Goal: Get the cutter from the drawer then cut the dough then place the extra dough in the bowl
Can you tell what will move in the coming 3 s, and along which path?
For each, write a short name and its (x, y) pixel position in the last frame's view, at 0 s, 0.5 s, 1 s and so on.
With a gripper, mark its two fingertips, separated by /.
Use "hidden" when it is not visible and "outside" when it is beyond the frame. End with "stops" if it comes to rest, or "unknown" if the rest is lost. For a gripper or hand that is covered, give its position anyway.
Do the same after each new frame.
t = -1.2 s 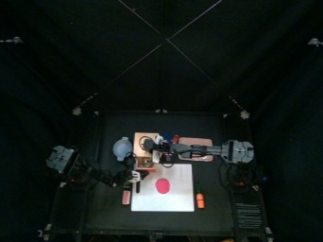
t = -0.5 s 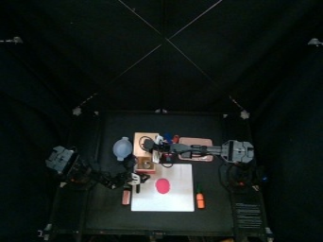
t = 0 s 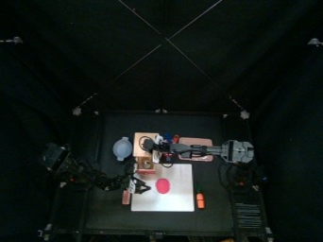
left gripper: (150, 187)/(150, 189) (142, 184)/(143, 190) (135, 176)/(134, 179) (131, 174)/(130, 177) stops
right gripper: (151, 146)/(151, 149) (151, 150)/(151, 154) (149, 156)/(149, 164) (146, 157)/(147, 168) (145, 158)/(145, 167) (143, 160)/(144, 166) (149, 158)/(149, 164)

